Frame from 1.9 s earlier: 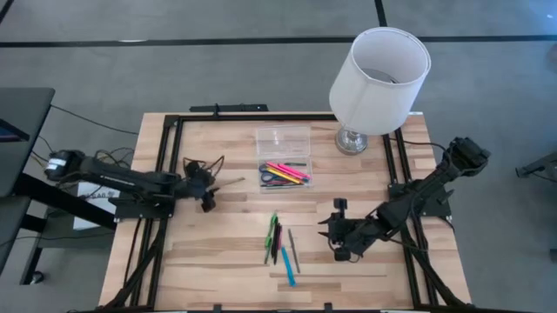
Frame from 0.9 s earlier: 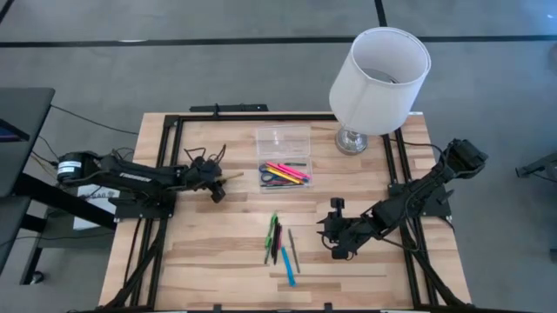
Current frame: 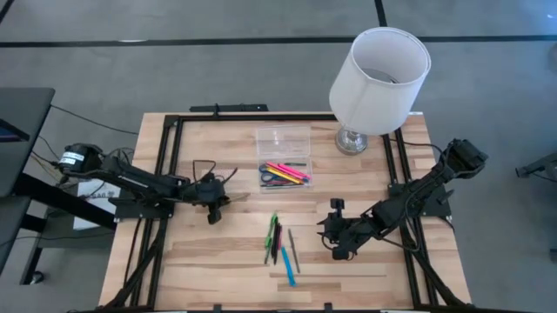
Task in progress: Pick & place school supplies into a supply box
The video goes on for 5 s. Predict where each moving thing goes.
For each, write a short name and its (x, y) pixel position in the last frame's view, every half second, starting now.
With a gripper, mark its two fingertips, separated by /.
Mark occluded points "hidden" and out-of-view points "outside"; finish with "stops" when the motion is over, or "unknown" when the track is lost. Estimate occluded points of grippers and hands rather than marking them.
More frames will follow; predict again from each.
tan wooden pencil: (231, 200) (235, 203) (237, 208) (238, 215) (240, 216) (249, 203) (259, 190) (287, 177) (293, 172) stops
robot's left gripper: (225, 203)/(226, 205) (229, 207)/(229, 207) (231, 209)/(231, 209) (234, 216)/(234, 216) (238, 218)/(238, 218) (246, 212)/(246, 212) (259, 190)/(259, 190) (289, 178)/(289, 178) (297, 175)/(297, 175) (288, 168)/(288, 168) (288, 168)/(288, 169)

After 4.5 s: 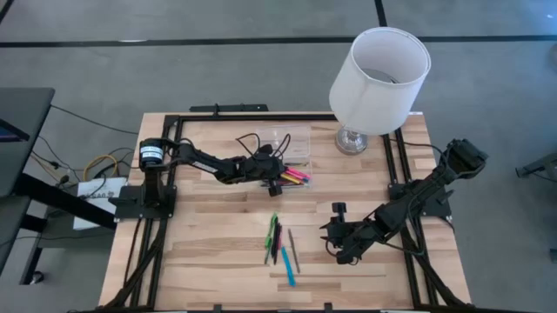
robot's left gripper: (288, 168)/(288, 168) (288, 168)/(288, 169) (288, 167)/(289, 170) (289, 183)/(289, 190) (254, 230)/(252, 236) (238, 234)/(239, 240) stops
robot's right gripper: (321, 237)/(320, 229) (321, 237)/(320, 229) (321, 237)/(320, 229) (310, 236)/(310, 229) (292, 245)/(292, 238) (288, 242)/(291, 236) (292, 244)/(295, 238) (292, 247)/(295, 242) (293, 246)/(297, 240) (291, 247)/(294, 242) (298, 248)/(302, 242)

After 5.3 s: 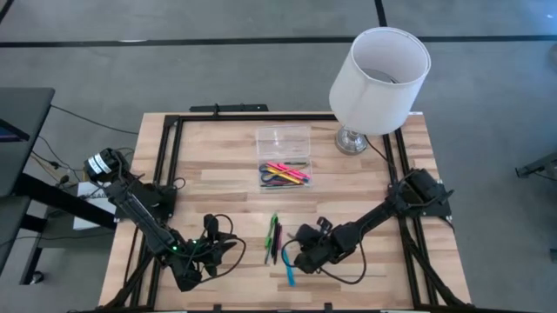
gray pen: (301, 249) (307, 245) (309, 243) (310, 240) (311, 238) (311, 233) (309, 224) (301, 211) (290, 192) (281, 177) hidden
robot's right gripper: (306, 245)/(307, 242) (309, 239)/(311, 237) (309, 233)/(309, 232) (309, 230)/(309, 229) (309, 229)/(309, 228) (308, 224)/(308, 224) (306, 219)/(306, 218) (299, 208)/(300, 208) (287, 189)/(287, 189) (283, 173)/(283, 173) (281, 170)/(282, 169)

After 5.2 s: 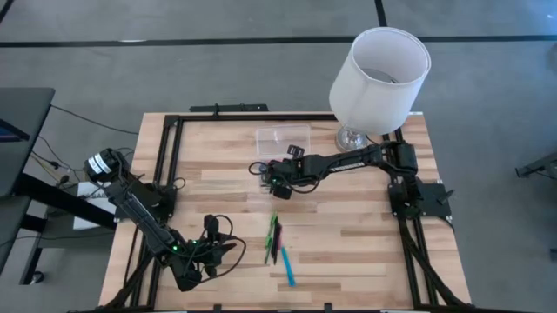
robot's left gripper: (237, 238)/(236, 244) (237, 237)/(237, 243) (246, 239)/(246, 245) (263, 225)/(263, 232) (268, 225)/(270, 231) (270, 226)/(271, 232) (272, 229)/(274, 234) (272, 228)/(273, 234) (272, 226)/(273, 232) (270, 225)/(271, 231) (267, 225)/(269, 230)
robot's right gripper: (282, 170)/(283, 168) (282, 176)/(284, 170) (306, 186)/(309, 180) (324, 201)/(327, 196) stops

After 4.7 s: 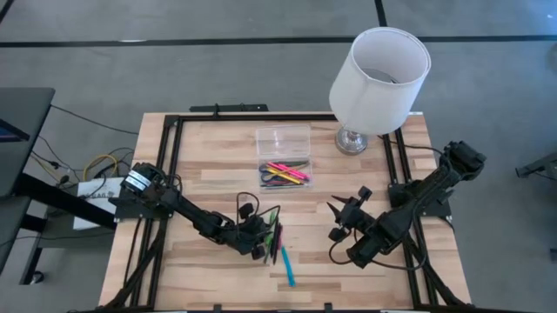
light green pen: (269, 229) (269, 229) (265, 231) (264, 240) (269, 269) (270, 272) (270, 272) (270, 272) (268, 273) (266, 272) (263, 270)
blue marker: (288, 266) (288, 266) (288, 266) (289, 266) (294, 264) (298, 262) stops
robot's left gripper: (269, 225)/(271, 231) (267, 225)/(269, 230) (263, 223)/(265, 229) (255, 228)/(256, 233) (250, 229)/(250, 235) (254, 241)/(253, 247) (263, 264)/(261, 270) (269, 268)/(266, 274) (269, 267)/(266, 273) (264, 267)/(263, 270) (255, 267)/(254, 269)

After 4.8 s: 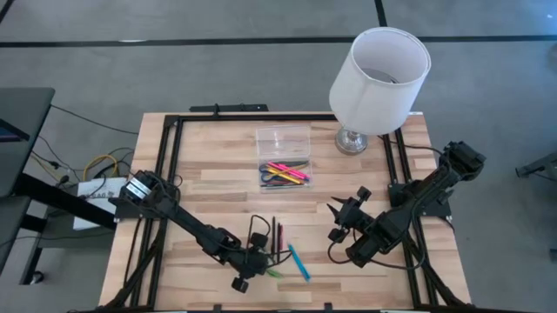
light green pen: (265, 270) (262, 269) (258, 267) (254, 265) (250, 263) (250, 263) (249, 263) (249, 256) (260, 228) (281, 187) (287, 173)
robot's left gripper: (259, 266)/(258, 268) (253, 267)/(253, 269) (249, 267)/(249, 269) (244, 265)/(243, 267) (245, 264)/(245, 265) (247, 262)/(247, 264) (243, 253)/(242, 254) (241, 249)/(240, 250) (256, 217)/(256, 218) (282, 176)/(282, 178) (284, 164)/(284, 165)

